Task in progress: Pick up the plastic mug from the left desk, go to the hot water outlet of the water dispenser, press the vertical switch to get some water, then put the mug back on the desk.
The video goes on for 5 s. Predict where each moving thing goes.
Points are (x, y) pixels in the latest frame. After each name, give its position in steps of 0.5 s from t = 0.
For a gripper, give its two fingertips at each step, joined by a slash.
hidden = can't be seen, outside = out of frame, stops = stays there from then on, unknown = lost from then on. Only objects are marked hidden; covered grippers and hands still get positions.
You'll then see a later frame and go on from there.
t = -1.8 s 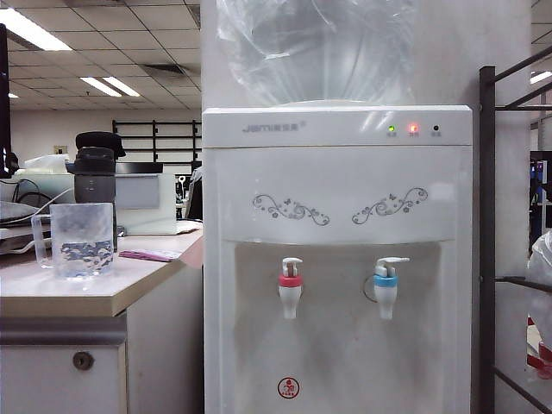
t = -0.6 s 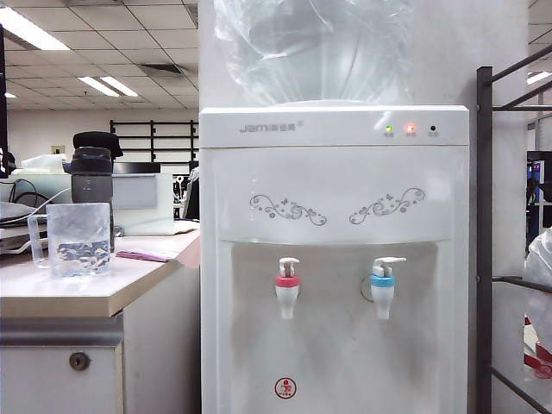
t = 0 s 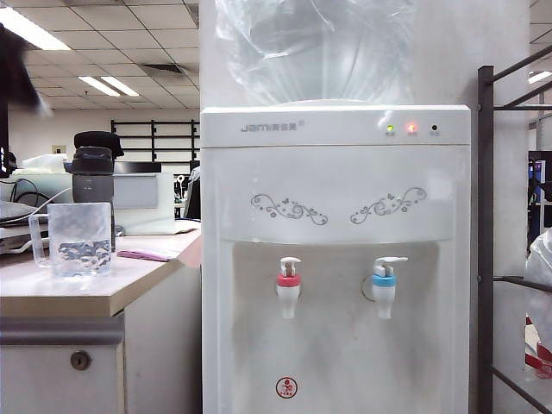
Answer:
clear plastic mug: (78, 240) (73, 241) (70, 240) (91, 172) (159, 166) (237, 237) (271, 345) (275, 372) (285, 379) (283, 368) (277, 368)
robot's left gripper: outside/(44, 109) outside/(46, 224) (43, 232)/(46, 232) (64, 155)/(66, 154) (121, 126)/(124, 125) (196, 255)/(200, 254) (224, 322)/(229, 322) (235, 334)/(239, 334) (239, 368)/(243, 368) (234, 354)/(238, 354) (230, 356)/(234, 356)
robot's right gripper: outside outside/(280, 10) outside/(279, 33) outside outside outside outside (363, 28)/(363, 28) (357, 39)/(357, 39) (344, 40)/(344, 40) (342, 67)/(342, 67)

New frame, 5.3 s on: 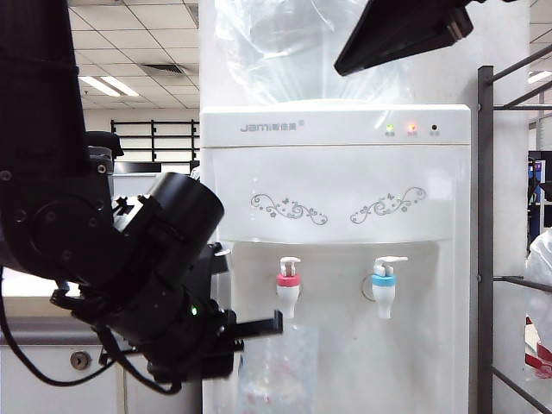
clear plastic mug: (274, 377) (285, 354) (285, 354) (285, 354) (284, 354) (283, 354) (281, 364) (283, 359) stops
robot's left gripper: (223, 369)/(227, 369) (234, 342)/(238, 341) stops
robot's right gripper: (339, 65)/(339, 65) (320, 123)/(321, 123) (298, 203)/(298, 203) (290, 232)/(290, 232) (289, 265)/(289, 265) (292, 268)/(292, 268) (299, 308)/(299, 308) (302, 292)/(302, 292) (300, 253)/(300, 253) (291, 237)/(291, 237) (292, 237)/(292, 237)

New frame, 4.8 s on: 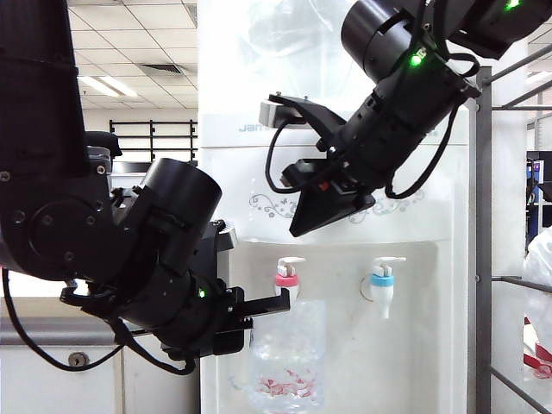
robot's right gripper: (293, 230)/(293, 230) (293, 252)/(293, 252) (292, 257)/(292, 257) (292, 261)/(292, 261) (292, 264)/(292, 264) (292, 265)/(292, 265) (293, 279)/(293, 279) (299, 295)/(300, 295) (299, 229)/(299, 229) (299, 251)/(299, 250) (296, 258)/(297, 258)

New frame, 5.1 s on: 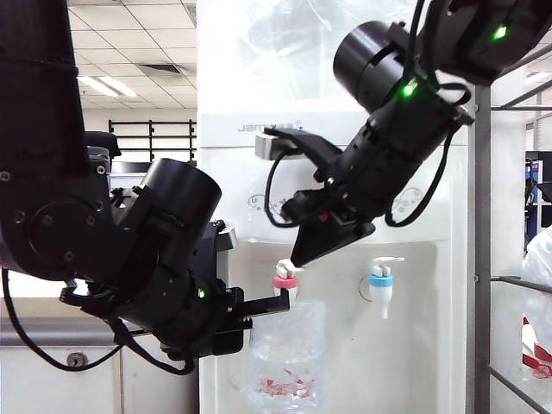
robot's right gripper: (295, 262)/(296, 262) (295, 265)/(295, 264) (296, 265)/(296, 265) (296, 266)/(296, 266) (296, 267)/(297, 267) (297, 268)/(297, 268) (297, 269)/(297, 269) (297, 269)/(297, 269) (300, 234)/(300, 234) (335, 64)/(336, 64) (409, 10)/(409, 10)

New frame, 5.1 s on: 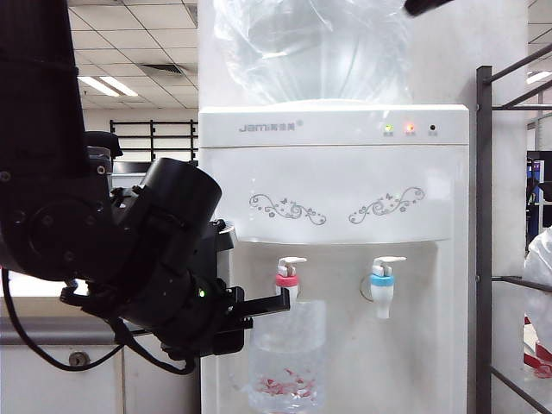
clear plastic mug: (284, 357) (288, 374) (325, 351) (362, 314) (330, 125) (190, 27) (74, 54) (87, 176) (67, 221) (73, 242) (78, 240)
robot's left gripper: (233, 340)/(238, 339) (238, 357)/(242, 357) (278, 377)/(282, 376) (309, 286)/(314, 286) (285, 119)/(290, 117) outside (32, 36)/(36, 35) (55, 156)/(58, 156) (31, 217)/(35, 216) (25, 235)/(45, 232) (9, 227)/(41, 222)
robot's right gripper: (413, 6)/(413, 6) outside outside outside outside outside outside outside outside outside outside

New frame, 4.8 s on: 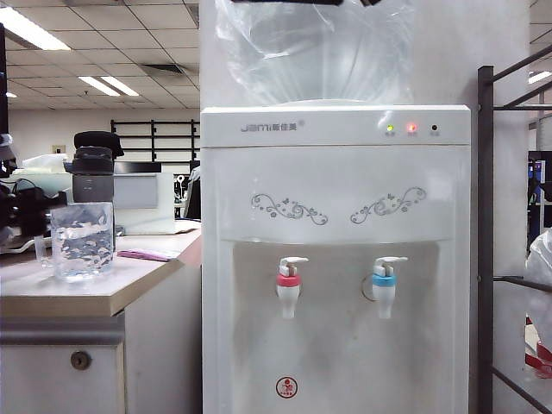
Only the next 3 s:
robot's left gripper: (18, 230)/(48, 225) (26, 179)/(30, 178) outside outside outside outside outside
robot's right gripper: outside outside outside outside (428, 79)/(428, 79) (440, 174)/(440, 174) (484, 251)/(485, 251)

